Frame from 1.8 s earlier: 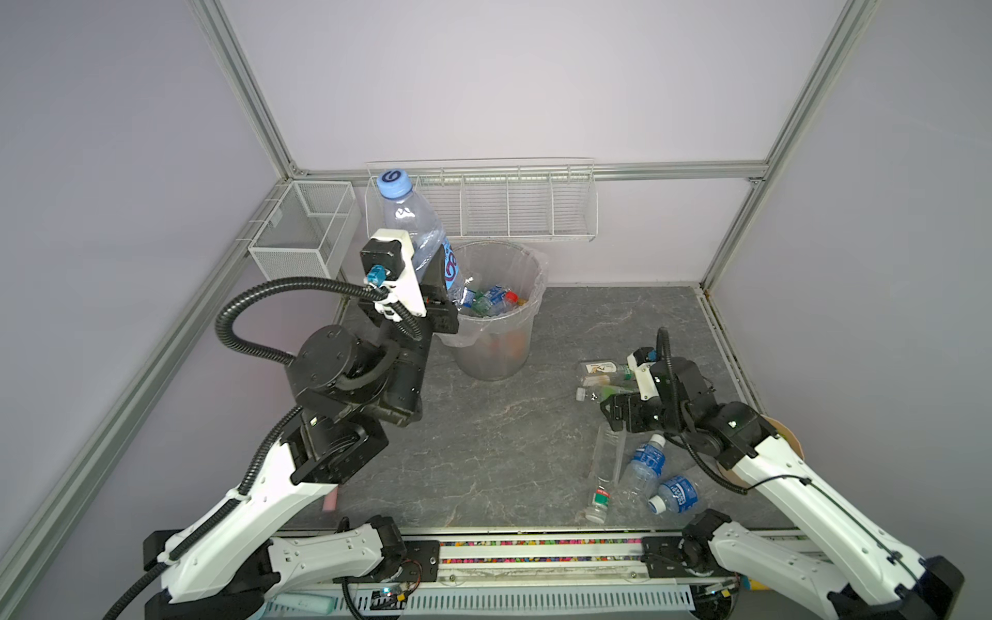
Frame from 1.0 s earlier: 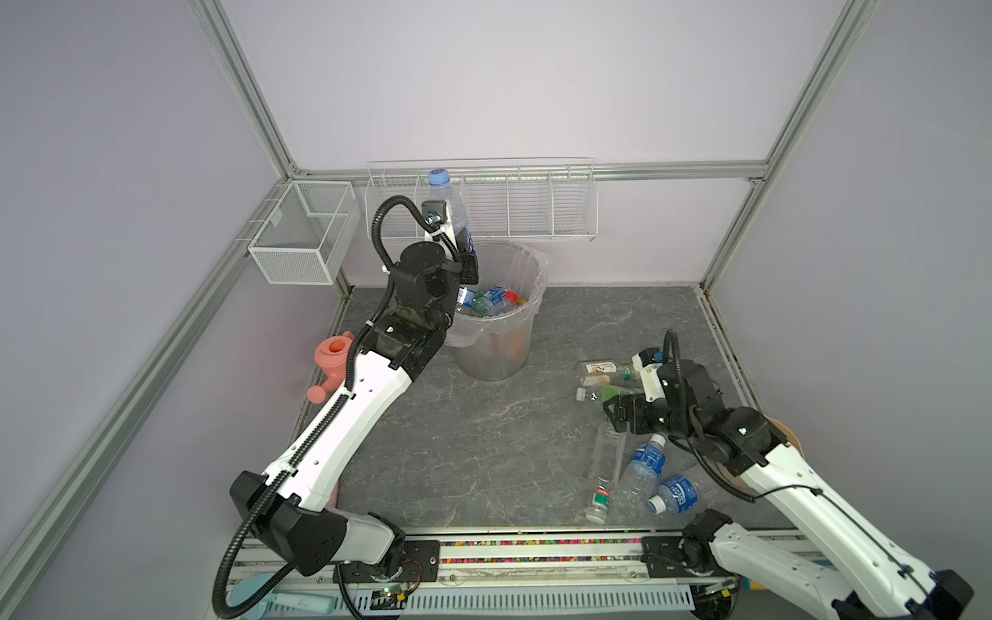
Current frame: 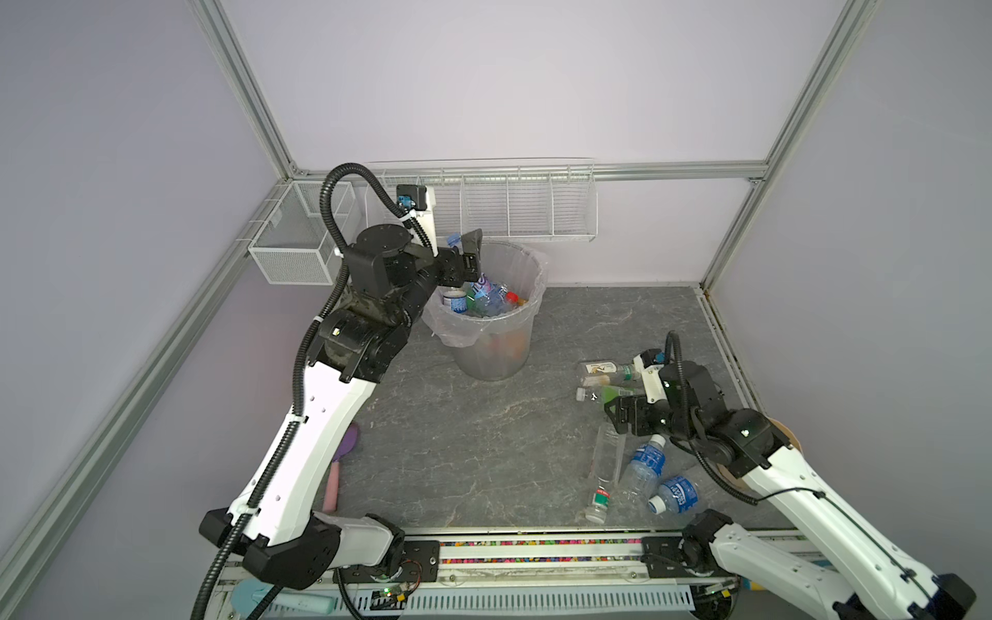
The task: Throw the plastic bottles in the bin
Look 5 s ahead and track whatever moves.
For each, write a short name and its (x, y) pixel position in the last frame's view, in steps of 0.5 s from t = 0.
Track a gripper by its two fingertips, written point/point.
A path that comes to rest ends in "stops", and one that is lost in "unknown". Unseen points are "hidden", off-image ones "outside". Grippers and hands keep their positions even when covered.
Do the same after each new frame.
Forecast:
robot's left gripper: (427, 229)/(479, 233) (432, 226)/(481, 228) (456, 249)/(491, 242) (482, 273)/(512, 269) (453, 242)/(489, 236) (420, 239)/(461, 233) (391, 264)/(434, 260) (389, 284)/(431, 280) (390, 301)/(431, 297) (389, 309)/(430, 305) (387, 312)/(428, 308)
robot's right gripper: (606, 407)/(642, 403) (605, 407)/(641, 403) (605, 413)/(641, 410) (606, 413)/(642, 409) (606, 413)/(643, 409) (606, 415)/(645, 415) (604, 437)/(643, 440) (611, 442)/(648, 448) (645, 455)/(679, 467) (635, 448)/(669, 462) (632, 453)/(663, 466)

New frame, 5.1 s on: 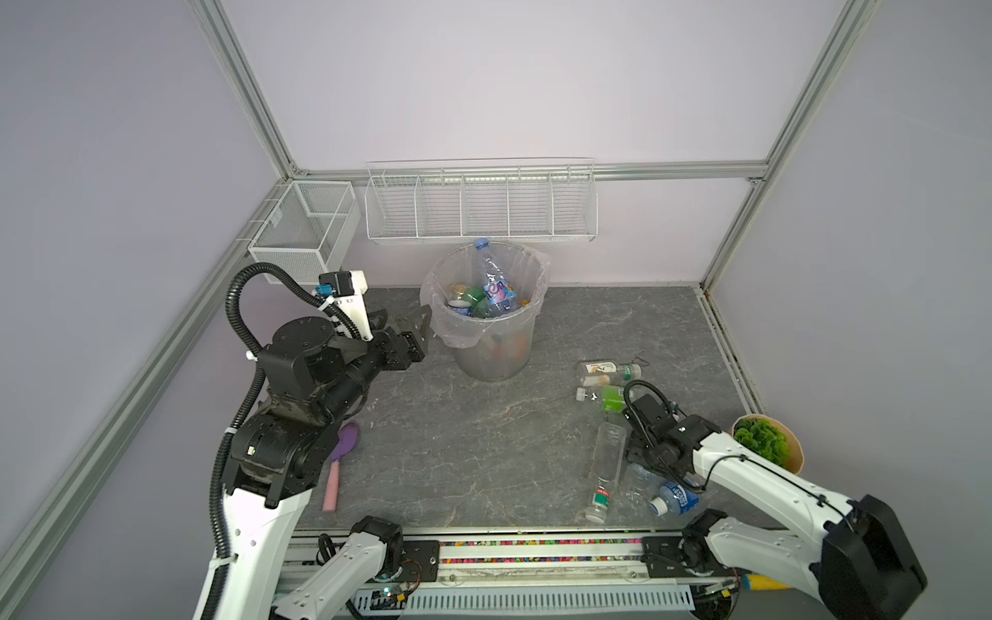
blue-label bottle with white cap: (643, 470) (645, 466) (656, 448) (657, 369) (629, 286) (586, 238) (555, 222) (522, 250) (501, 295) (501, 305) (501, 305)
robot's left gripper: (387, 313)/(428, 309) (386, 315)/(426, 311) (388, 326)/(428, 323) (406, 374)/(439, 369) (424, 412)/(452, 406) (423, 417)/(451, 411) (421, 420)/(449, 414) (418, 424)/(446, 418) (417, 425)/(445, 420) (419, 425)/(447, 419) (441, 422)/(471, 421)
robot's right gripper: (632, 452)/(662, 465) (637, 451)/(664, 462) (648, 425)/(674, 436) (655, 351)/(681, 358) (627, 265)/(651, 270) (567, 215)/(589, 219) (550, 203)/(572, 205) (507, 235)/(537, 235) (512, 232)/(548, 233) (540, 240)/(580, 239) (600, 296)/(642, 301)

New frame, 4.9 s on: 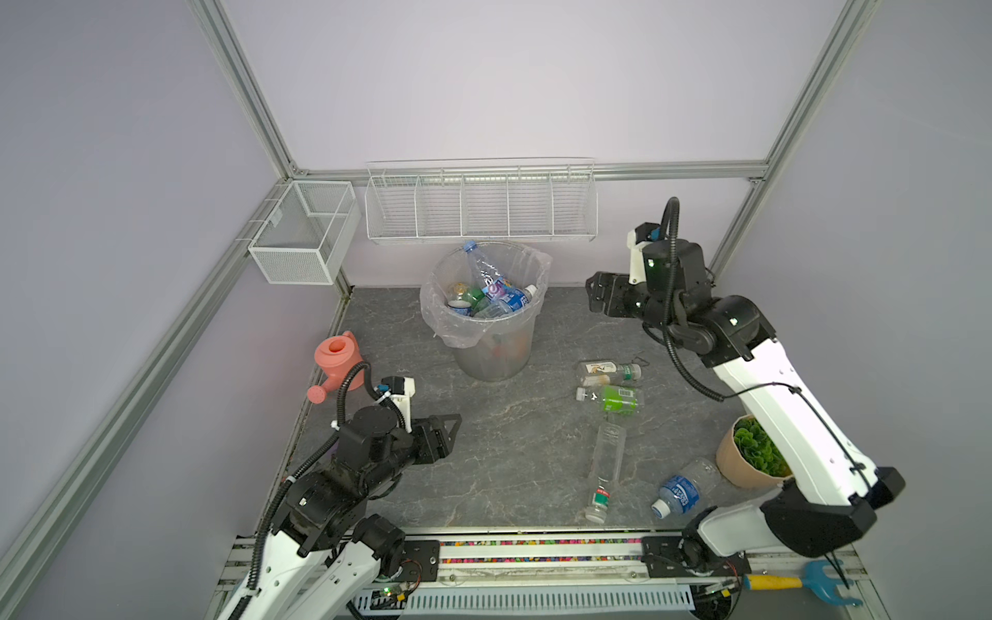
green-label bottle: (612, 398) (612, 398) (612, 398) (612, 398) (612, 398) (612, 398) (612, 398) (612, 400) (613, 402) (613, 401) (608, 367)
robot's left gripper: (430, 422)/(459, 418) (503, 422)/(539, 433) (556, 423)/(594, 439) (574, 424)/(613, 442) (540, 413)/(579, 427) (488, 405)/(528, 414) (458, 406)/(498, 412) (447, 408)/(489, 413) (446, 407)/(488, 412) stops
robot's right gripper: (587, 283)/(629, 285) (636, 372)/(682, 383) (662, 408)/(704, 425) (661, 437)/(700, 462) (632, 400)/(669, 403) (607, 391)/(634, 373) (602, 403)/(625, 382) (602, 412)/(624, 391) (601, 414)/(620, 392) (604, 410)/(615, 395) (597, 366)/(611, 351)

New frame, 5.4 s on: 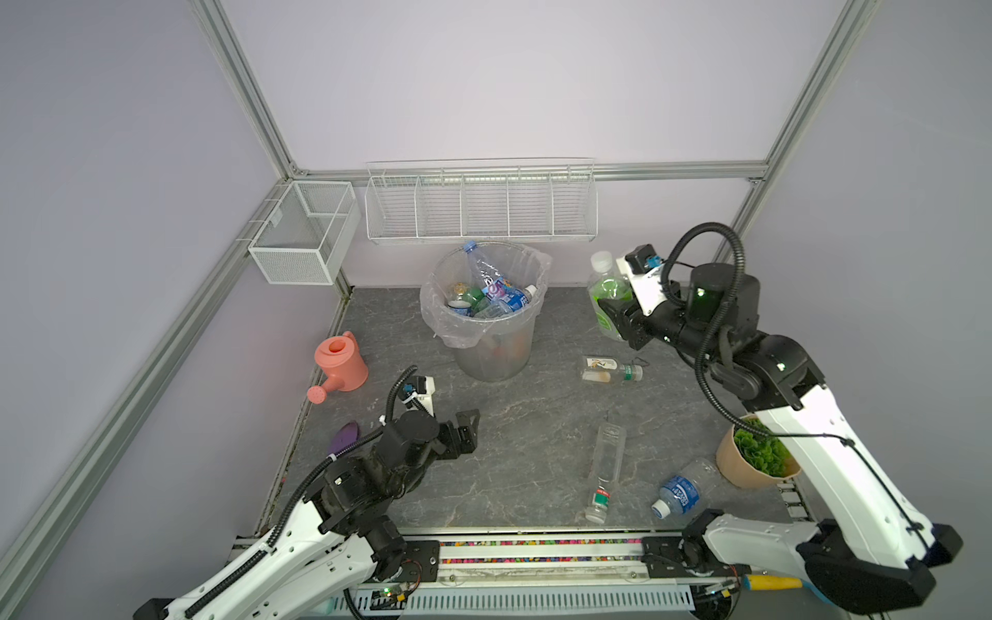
green-label bottle: (611, 296) (589, 215) (540, 240) (497, 265) (479, 296) stops
robot's left gripper: (436, 418)/(477, 414) (441, 433)/(479, 425) (437, 434)/(473, 425) (434, 436)/(471, 427) (438, 425)/(474, 419) (452, 417)/(489, 415) (494, 405)/(534, 414) (561, 394)/(599, 413) (619, 403)/(654, 430) (651, 432)/(685, 463) (672, 445)/(705, 476)
robot's right gripper: (599, 301)/(618, 287) (578, 219)/(597, 206) (513, 230)/(528, 221) (488, 267)/(518, 252) (522, 235)/(557, 220) (588, 244)/(628, 235) (637, 288)/(675, 298) (693, 326)/(735, 343) (727, 357)/(772, 378) (738, 368)/(784, 391) (739, 378)/(785, 400)

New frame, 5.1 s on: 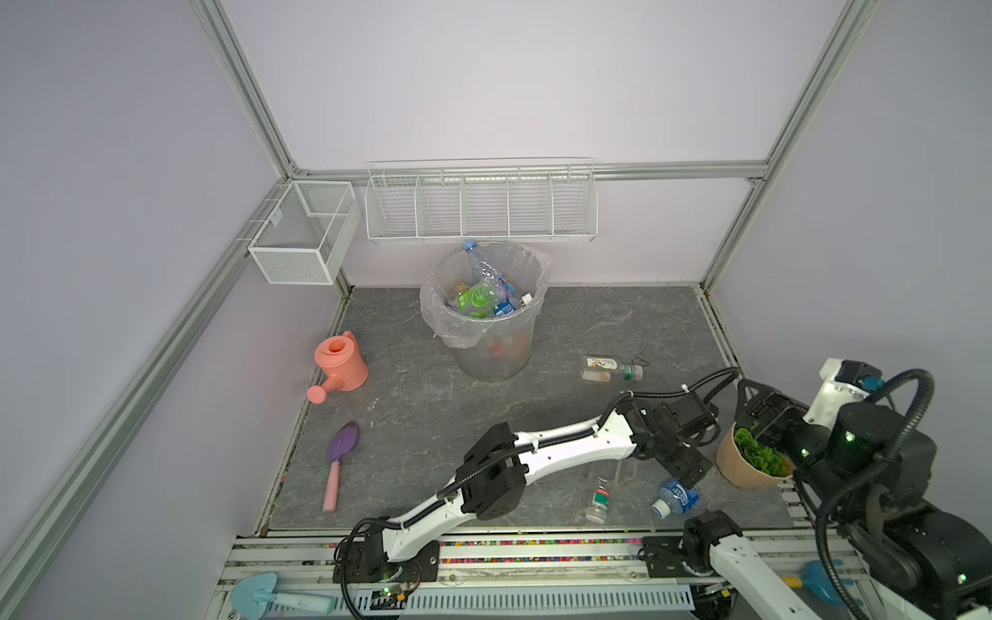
blue-label bottle with white cap: (685, 488) (685, 488) (680, 481) (676, 474) (666, 443) (651, 395) (579, 329) (493, 263) (453, 231) (442, 238) (456, 281)
robot's left gripper: (673, 449)/(706, 481) (678, 470)/(710, 503) (670, 473)/(699, 501) (669, 477)/(686, 493) (656, 443)/(674, 458) (642, 386)/(663, 400) (560, 316)/(582, 322) (484, 265)/(508, 266) (418, 219)/(442, 214) (438, 231)/(459, 229) (422, 242)/(468, 238)
robot's right gripper: (741, 380)/(787, 402) (742, 387)/(787, 410) (742, 389)/(787, 412) (742, 389)/(787, 412) (740, 390)/(785, 413) (733, 397)/(778, 418) (666, 403)/(704, 419) (628, 407)/(663, 417) stops

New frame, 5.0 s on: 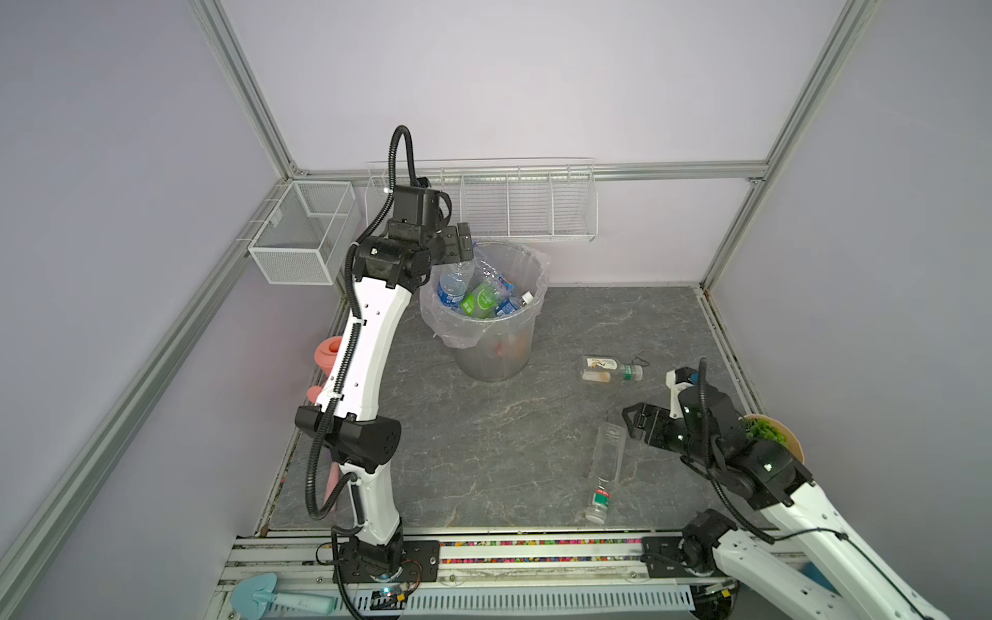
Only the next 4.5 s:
robot's left gripper: (422, 242)/(468, 238) (406, 239)/(457, 233) (444, 242)/(479, 237) (452, 256)/(481, 248) (454, 260)/(482, 252) (424, 235)/(457, 227) (411, 292)/(444, 284) (408, 329)/(439, 321) (411, 351)/(441, 344) (410, 354)/(440, 347)
robot's right gripper: (623, 411)/(657, 421) (621, 413)/(655, 422) (618, 414)/(652, 423) (618, 414)/(652, 423) (620, 415)/(655, 424) (617, 413)/(652, 422) (606, 394)/(642, 398) (586, 368)/(614, 348) (590, 385)/(606, 360) (589, 379)/(602, 354)

